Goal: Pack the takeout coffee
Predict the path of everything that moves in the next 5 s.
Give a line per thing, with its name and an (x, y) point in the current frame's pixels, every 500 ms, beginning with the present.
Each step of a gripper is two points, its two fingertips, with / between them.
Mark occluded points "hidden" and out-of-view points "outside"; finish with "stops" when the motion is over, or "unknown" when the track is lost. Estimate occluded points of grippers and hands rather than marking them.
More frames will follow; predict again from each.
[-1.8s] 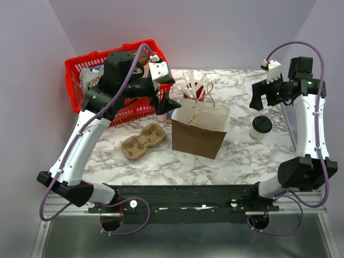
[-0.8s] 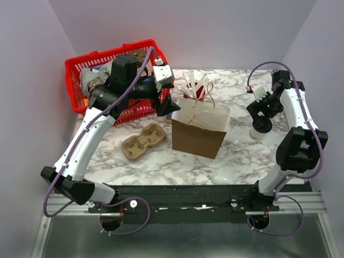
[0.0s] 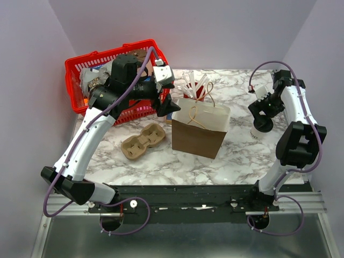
white coffee cup with black lid: (261, 128) (261, 128) (261, 128) (261, 128) (261, 128) (258, 123) (251, 116) (249, 97) (249, 73) (247, 89) (242, 102)
brown paper bag: (200, 128) (200, 128) (200, 128) (200, 128) (200, 128) (200, 128) (200, 128) (200, 129) (203, 124) (209, 122) (211, 123)
robot's left gripper: (175, 87)/(181, 107) (175, 88)/(181, 108) (175, 88)/(181, 108) (175, 88)/(181, 108) (175, 89)/(181, 108) (180, 80)/(186, 98) (192, 84)/(193, 99) (190, 101)/(190, 103) (191, 102)/(191, 102) (196, 106)/(196, 106) (197, 104)/(197, 104)
robot's right gripper: (258, 126)/(270, 117) (258, 127)/(269, 119) (258, 127)/(269, 119) (258, 127)/(269, 119) (258, 127)/(269, 120) (260, 121)/(272, 113) (252, 117)/(264, 107) (252, 107)/(266, 100) (255, 78)/(269, 67) (254, 102)/(269, 82) (250, 124)/(263, 103)

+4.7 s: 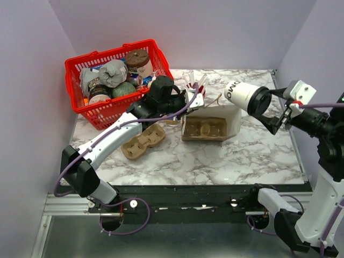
white coffee cup with black lid: (248, 97) (238, 105) (228, 113) (222, 120) (222, 123) (223, 125) (223, 126) hidden hidden hidden hidden
robot's left gripper: (198, 108)/(198, 108) (197, 101)/(197, 101) (199, 104)/(199, 104) (197, 106)/(197, 106) (203, 107)/(205, 118) (212, 112)/(212, 121) (210, 119)/(210, 119) (213, 118)/(213, 118) (213, 112)/(213, 112) (211, 115)/(211, 115) (210, 116)/(210, 116)
robot's right gripper: (254, 112)/(269, 91) (248, 126)/(260, 105) (239, 129)/(245, 108) (230, 128)/(233, 109) (231, 134)/(235, 115) (232, 136)/(236, 117) (231, 136)/(234, 117) (227, 141)/(227, 122) (227, 142)/(226, 124) (225, 140)/(226, 122) (225, 137)/(227, 119)

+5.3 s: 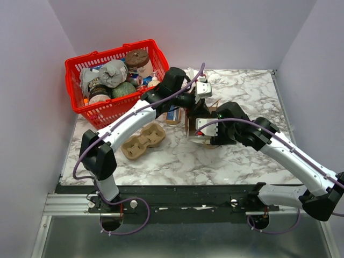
robot's right gripper: (226, 133)/(227, 116) (227, 135)/(227, 118) (220, 135)/(220, 118) (222, 134)/(222, 117) (223, 133)/(223, 116) (222, 131)/(222, 114) (224, 130)/(226, 114) (227, 137)/(230, 121) (227, 136)/(230, 120) (228, 131)/(232, 115) (228, 128)/(231, 113)

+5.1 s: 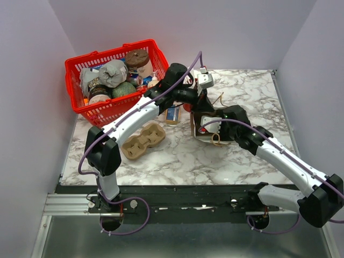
brown paper bag: (217, 125) (218, 125) (217, 124) (217, 120) (216, 118) (214, 118) stops
robot's left gripper: (215, 110)/(215, 110) (215, 110)/(215, 110) (214, 110)/(214, 110) (213, 97)/(216, 107) (192, 76)/(196, 95) (186, 98)/(186, 121) (185, 99)/(186, 122) stops
robot's right gripper: (228, 129)/(231, 113) (229, 130)/(231, 114) (227, 131)/(229, 115) (227, 128)/(229, 113) (227, 127)/(228, 112) (225, 128)/(226, 112) (223, 130)/(224, 115) stops

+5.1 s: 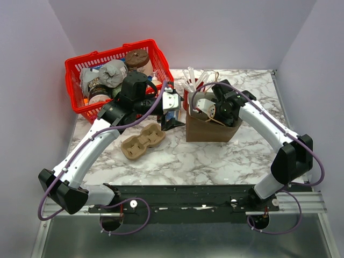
white coffee cup with black lid: hidden hidden hidden hidden (224, 127) (224, 127) (224, 127) (225, 130) (225, 138) (223, 141) (224, 133)
brown paper bag: (213, 117) (212, 119) (213, 120) (214, 120) (215, 121) (215, 121) (215, 121) (216, 125) (216, 132) (212, 133) (215, 124)
robot's left gripper: (185, 101)/(186, 124) (185, 101)/(186, 124) (185, 101)/(186, 124) (185, 102)/(186, 124) (186, 101)/(188, 123) (186, 102)/(188, 123) (186, 103)/(187, 124) (184, 105)/(187, 126) (183, 109)/(185, 129) (181, 111)/(184, 131) (180, 106)/(184, 125)
robot's right gripper: (222, 129)/(225, 114) (220, 127)/(225, 109) (219, 122)/(225, 104) (216, 121)/(223, 104) (215, 106)/(224, 88) (225, 99)/(233, 85) (223, 98)/(223, 97) (226, 104)/(226, 104) (222, 121)/(222, 121) (221, 126)/(221, 126) (226, 109)/(229, 103)

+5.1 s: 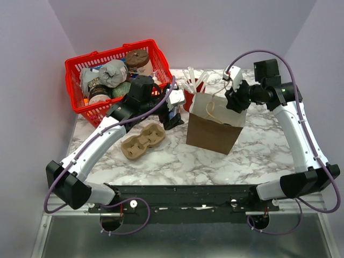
white wrapped straw: (190, 86) (190, 86) (190, 86) (191, 86) (192, 87) (198, 79) (202, 60) (198, 95) hidden hidden hidden
robot's left gripper: (179, 103)/(184, 122) (183, 69)/(193, 83) (192, 77)/(197, 85) (190, 80)/(194, 87) (193, 86)/(193, 87) (196, 72)/(196, 72) (190, 56)/(190, 56) (188, 91)/(188, 91) (194, 75)/(202, 95) (148, 54)/(166, 68) (87, 40)/(110, 41)
robot's right gripper: (226, 107)/(232, 99) (226, 96)/(237, 82) (230, 90)/(243, 76) (230, 90)/(243, 76) (229, 90)/(243, 77) (232, 79)/(247, 67) (268, 51)/(291, 50) (277, 44)/(298, 46) (271, 47)/(293, 49) (260, 66)/(284, 64) (268, 55)/(293, 56)

